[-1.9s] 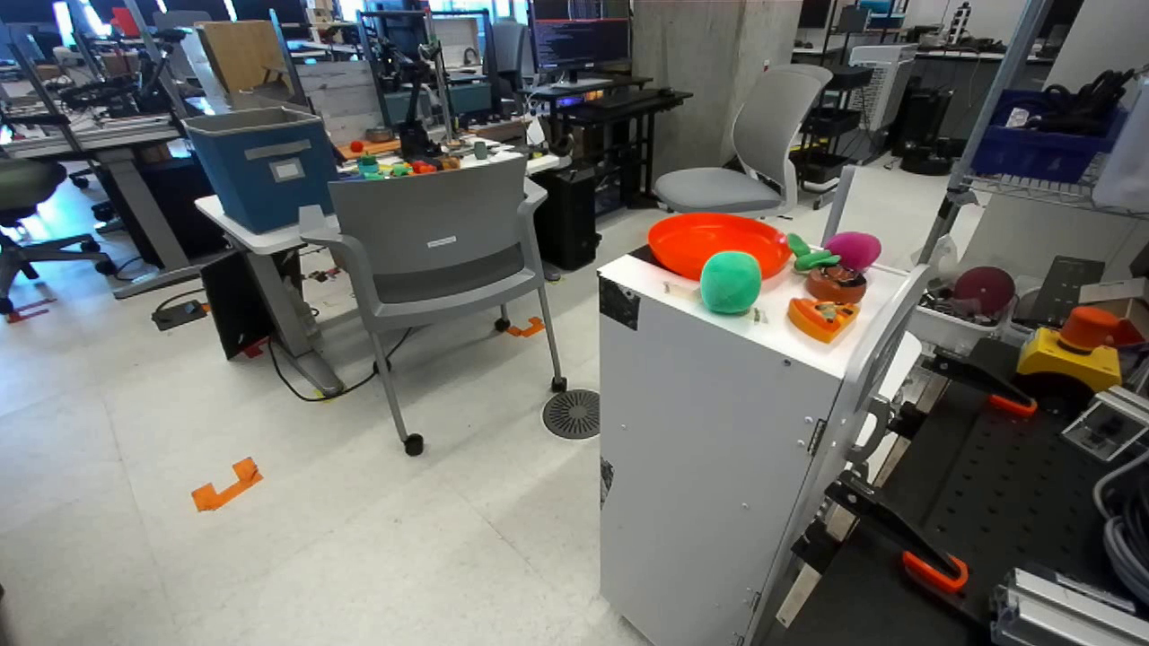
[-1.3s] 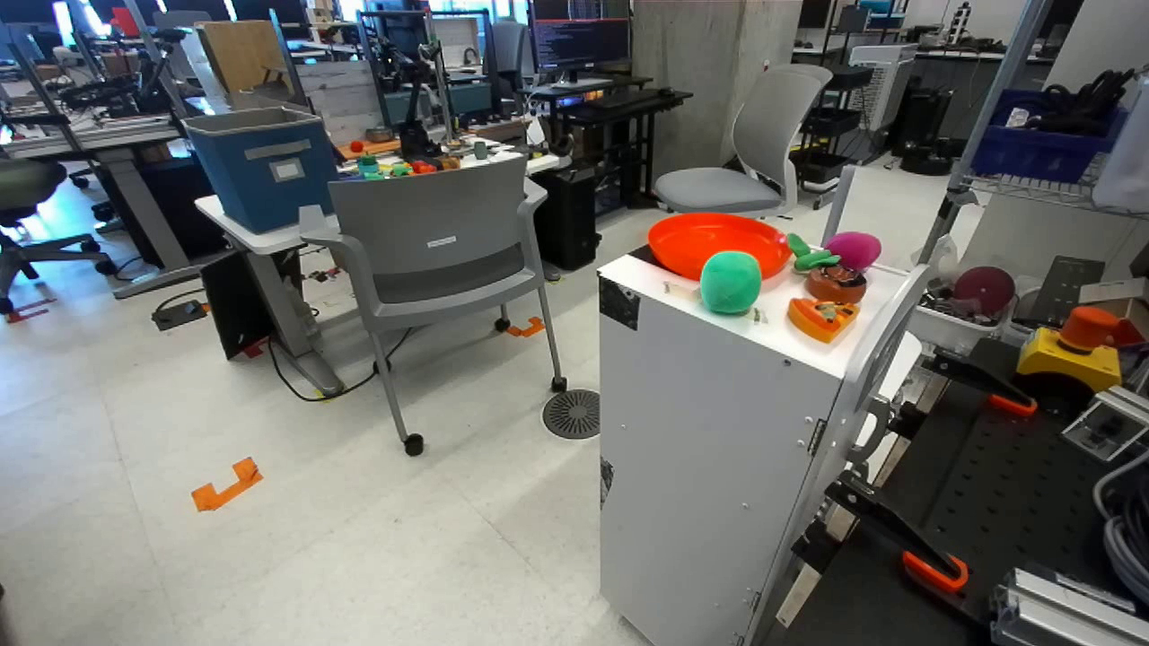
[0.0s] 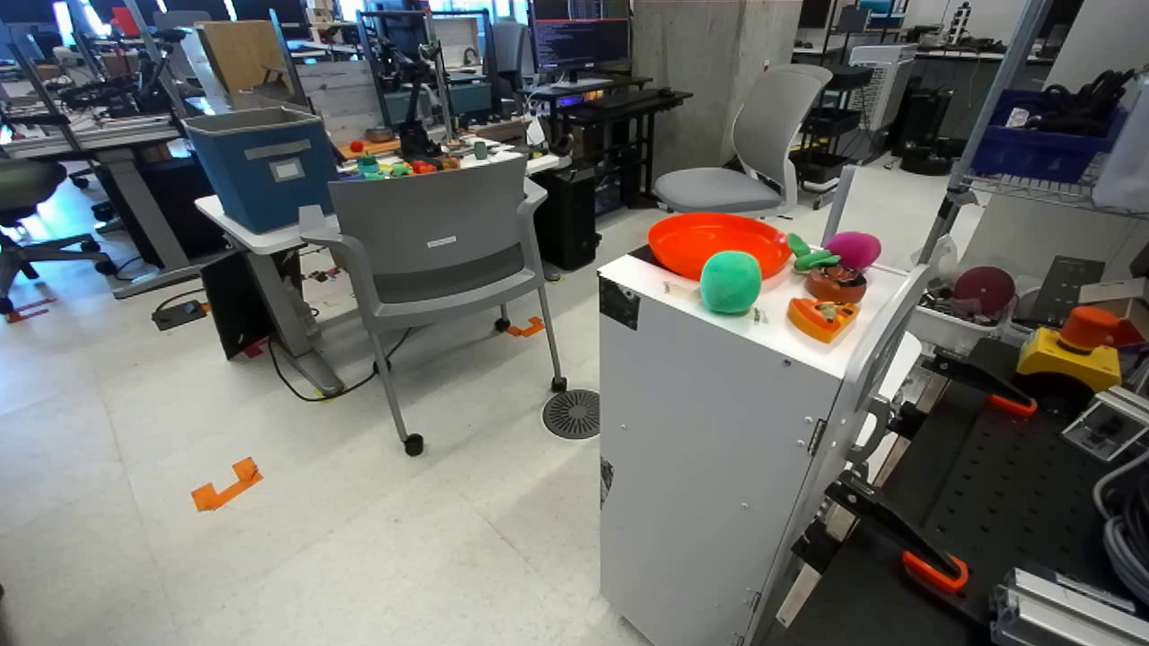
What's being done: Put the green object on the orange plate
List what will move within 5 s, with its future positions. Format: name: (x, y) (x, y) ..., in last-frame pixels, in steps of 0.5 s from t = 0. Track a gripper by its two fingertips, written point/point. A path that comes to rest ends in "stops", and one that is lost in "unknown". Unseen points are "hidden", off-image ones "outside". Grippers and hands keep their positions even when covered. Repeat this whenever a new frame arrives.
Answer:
gripper: outside outside outside outside outside outside outside outside outside (865, 17)/(852, 37) (866, 56)/(858, 90)

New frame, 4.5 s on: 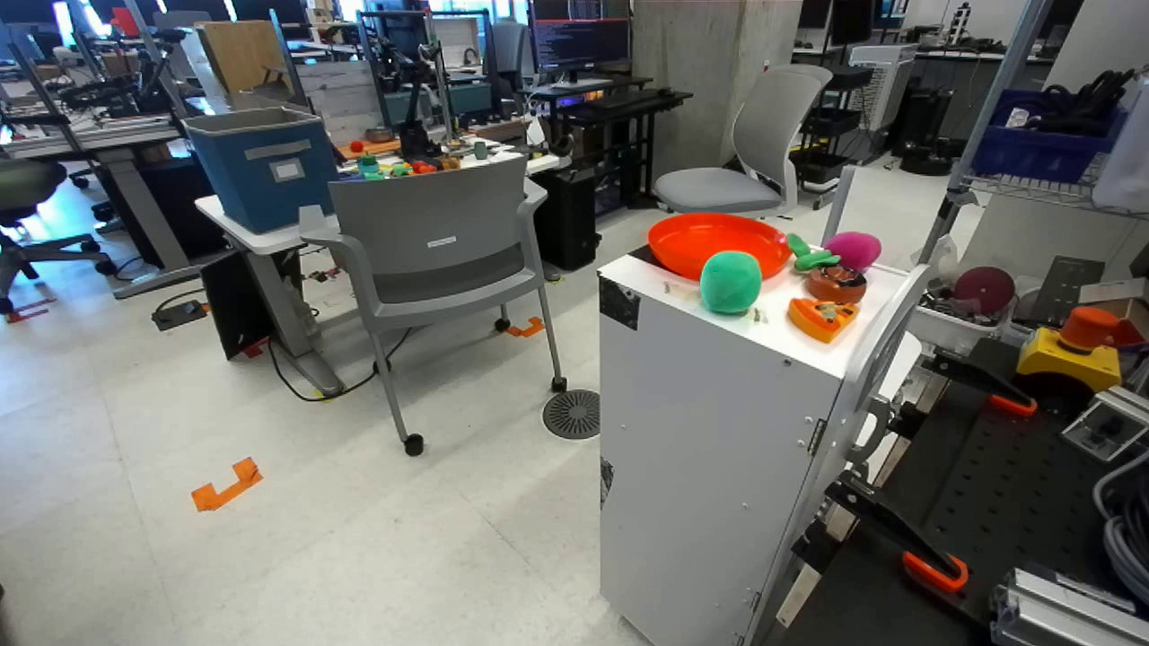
gripper: (866, 21)/(853, 41) (865, 58)/(857, 92) (818, 58)/(795, 91) (804, 54)/(776, 84) (808, 76)/(782, 106) (793, 93)/(772, 121) (780, 96)/(761, 129) (761, 105)/(736, 124) (766, 116)/(738, 130) (773, 140)/(747, 155) (775, 148)/(750, 167)

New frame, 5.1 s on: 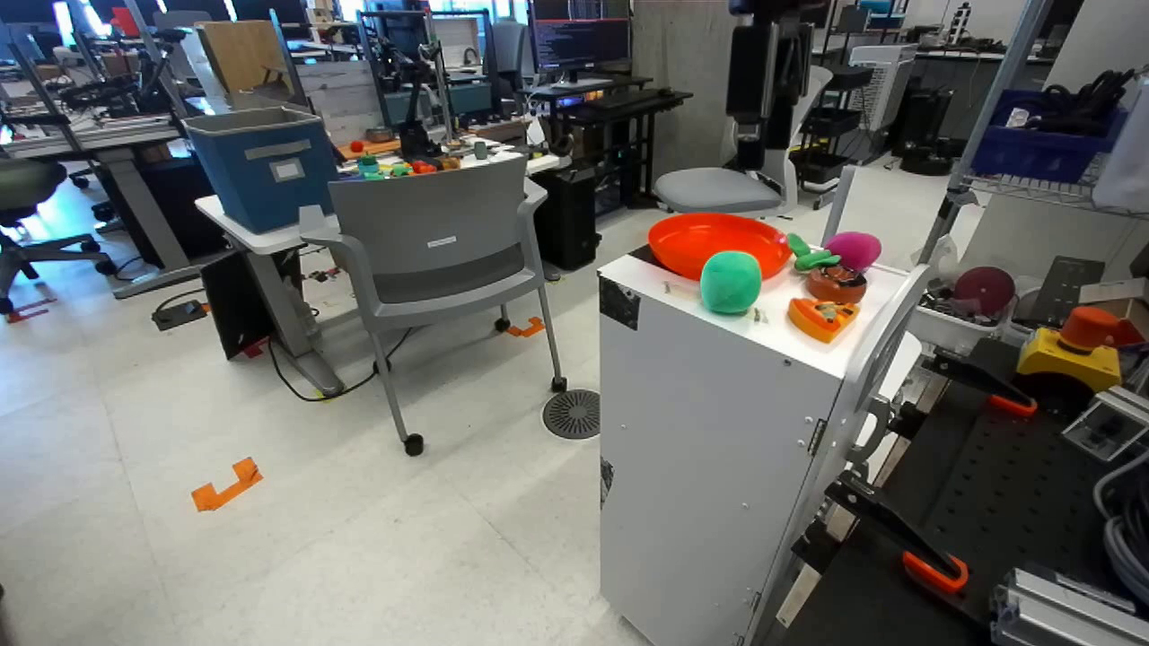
gripper: (776, 149)/(751, 169) (779, 156)/(755, 180) (766, 153)/(742, 179) (736, 143)/(712, 169) (734, 146)/(716, 173) (735, 147)/(716, 174) (733, 164)/(714, 193) (739, 185)/(717, 217) (756, 203)/(732, 237) (762, 213)/(737, 247) (765, 218)/(739, 253)

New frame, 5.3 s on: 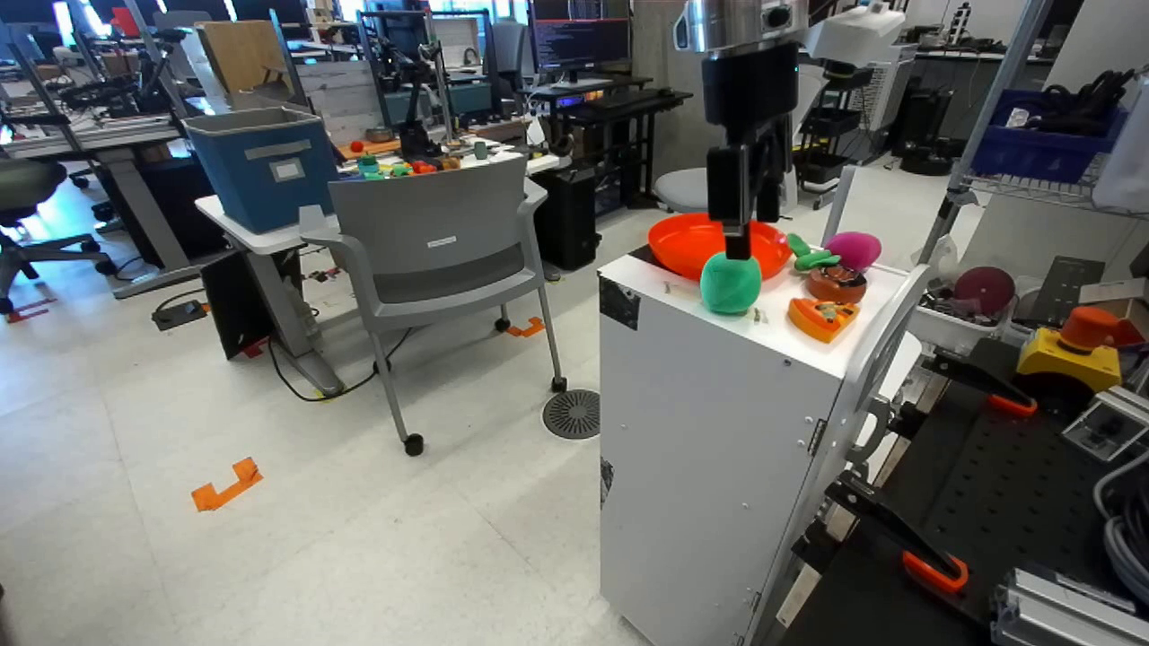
gripper: (767, 222)/(740, 256) (769, 227)/(741, 261) (766, 229)/(736, 263) (758, 228)/(728, 262) (755, 226)/(726, 259) (755, 225)/(725, 259) (760, 229)/(731, 263) (770, 238)/(741, 272) (759, 234)/(729, 268) (751, 233)/(721, 267) (746, 246)/(724, 271)

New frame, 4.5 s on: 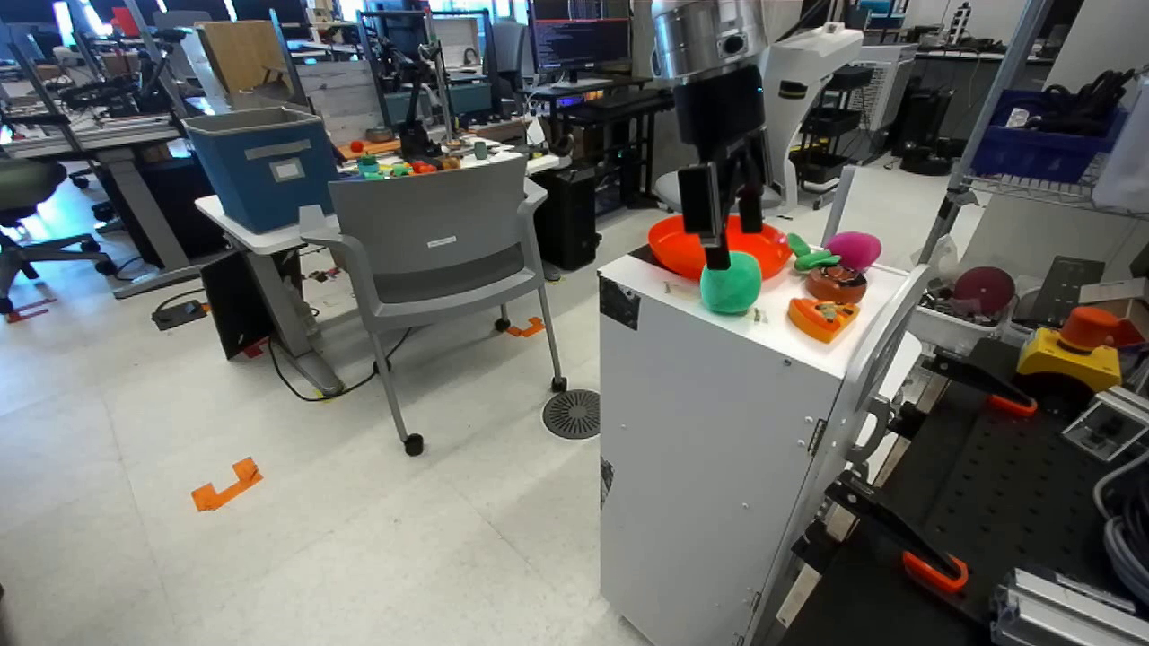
gripper: (751, 233)/(721, 267) (745, 247)/(725, 271) (732, 260)/(729, 263) (730, 260)/(729, 261) (737, 248)/(720, 268) (746, 235)/(717, 271) (755, 250)/(728, 287) (753, 262)/(735, 289) (748, 272)/(742, 282) (747, 272)/(742, 280) (741, 267)/(737, 274)

